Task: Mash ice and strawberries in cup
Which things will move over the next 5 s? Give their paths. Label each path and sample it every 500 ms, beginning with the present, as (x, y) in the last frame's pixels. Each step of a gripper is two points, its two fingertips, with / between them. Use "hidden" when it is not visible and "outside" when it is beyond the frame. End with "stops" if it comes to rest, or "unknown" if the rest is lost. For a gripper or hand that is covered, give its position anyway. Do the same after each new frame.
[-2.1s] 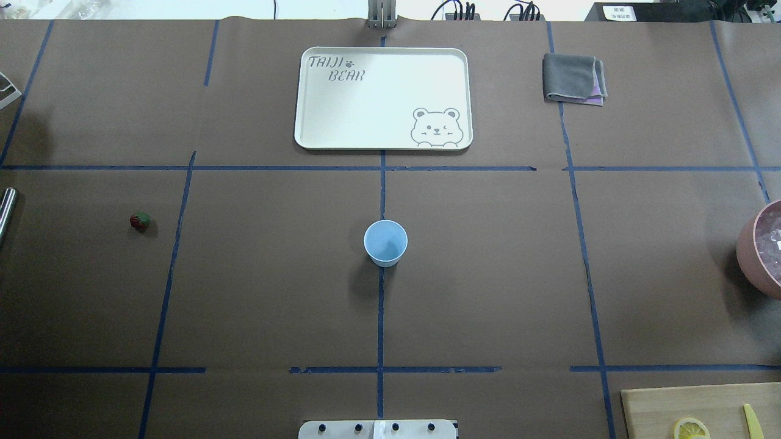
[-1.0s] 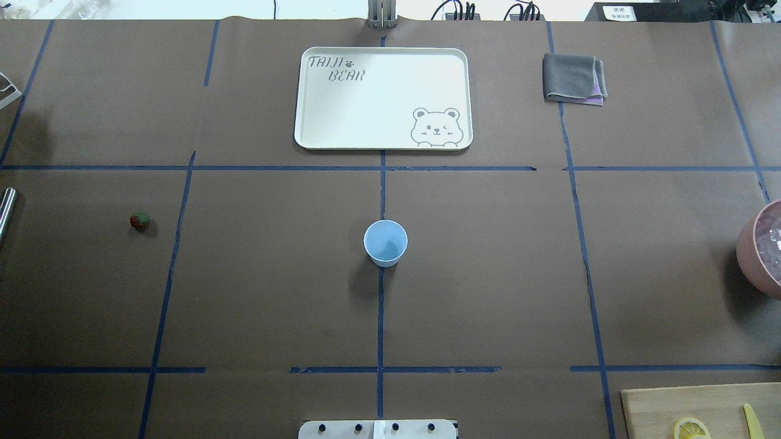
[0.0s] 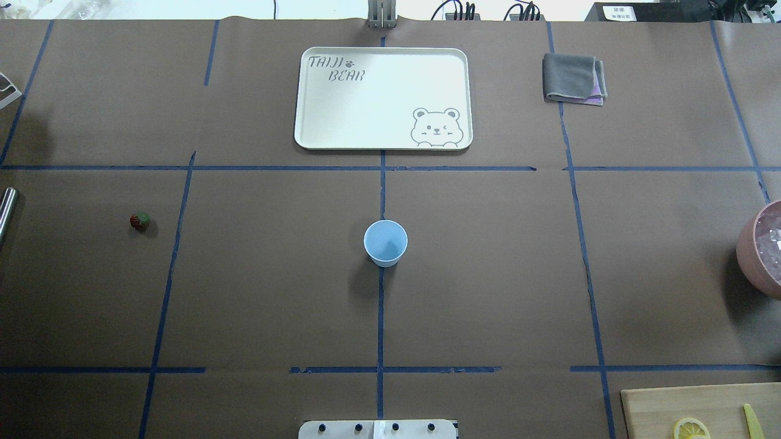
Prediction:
robot's right gripper: outside outside outside outside outside outside outside outside outside outside (713, 139)/(724, 136)

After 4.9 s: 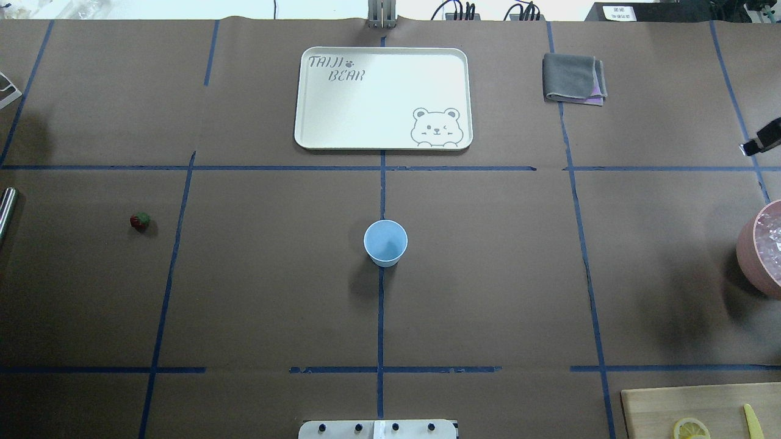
clear ice cube: (744, 150) (596, 152) (472, 188) (410, 219) (399, 224) (387, 229) (381, 238) (386, 255) stops
robot's right gripper: (747, 153)/(757, 150) (587, 136)/(598, 136) (448, 194)/(460, 194) (394, 229)/(406, 228) (383, 231)/(395, 229) (379, 228)/(391, 226) (364, 223)/(404, 219) (361, 212)/(412, 207) (453, 171)/(506, 165) (656, 134)/(708, 118) outside

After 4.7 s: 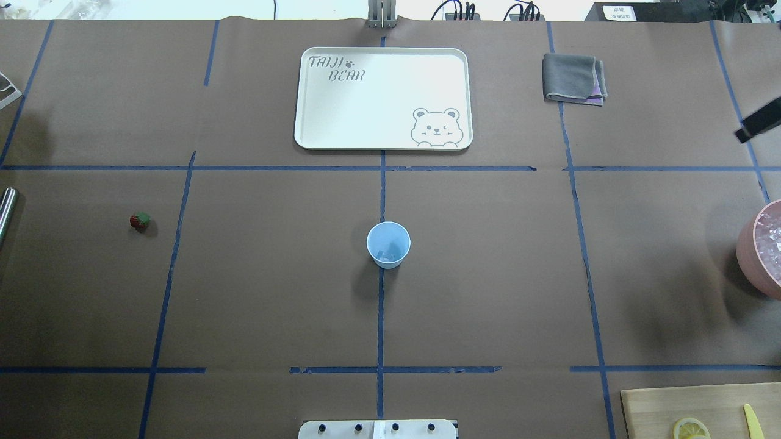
robot's right gripper: (739, 139)/outside outside outside outside outside outside outside stops

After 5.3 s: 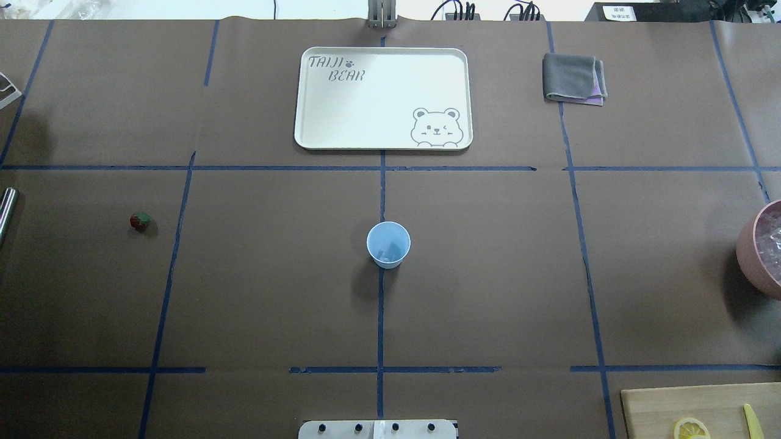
clear ice cube: hidden hidden hidden hidden (688, 119) (593, 137) (453, 178) (391, 218) (386, 231) (388, 237) (390, 243)
robot's right gripper: outside outside outside outside (745, 128)/(760, 121) (574, 134)/(590, 131) (429, 180)/(446, 179) (381, 218)/(397, 216) (377, 228)/(393, 226) (376, 230)/(398, 228) (372, 232)/(401, 229)

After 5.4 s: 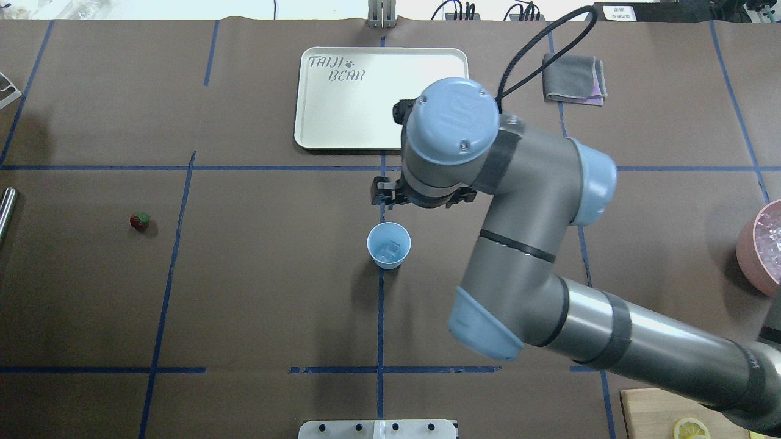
robot's right gripper: (392, 205)/(444, 203) (514, 179)/(568, 174) (651, 175)/(704, 166) (753, 217)/outside outside outside outside outside outside stops

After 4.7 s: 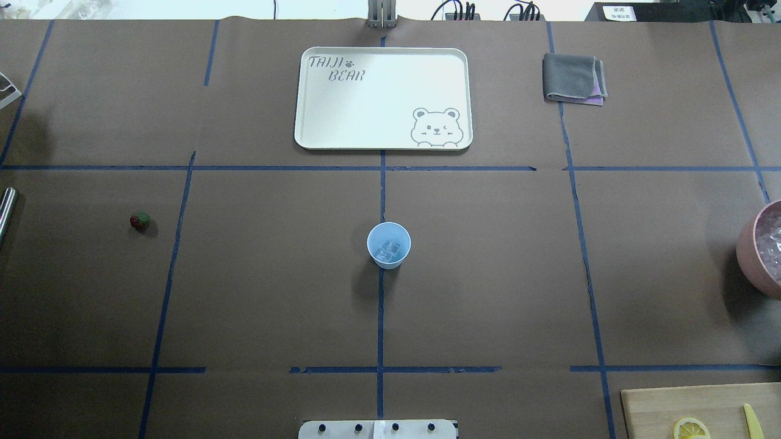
clear ice cube: hidden hidden hidden (747, 162) (637, 178) (471, 203) (396, 230) (388, 243) (388, 248) stops
robot's left gripper: outside outside outside outside outside outside outside outside outside outside/(17, 161) (79, 200)/(125, 198)
robot's right gripper: outside outside outside (767, 197)/(779, 192) (609, 146)/(623, 143) (442, 197)/(456, 196) (386, 230)/(400, 230) (381, 236)/(396, 235) (366, 232)/(405, 230) (400, 182)/(452, 182) (522, 131)/(574, 125)

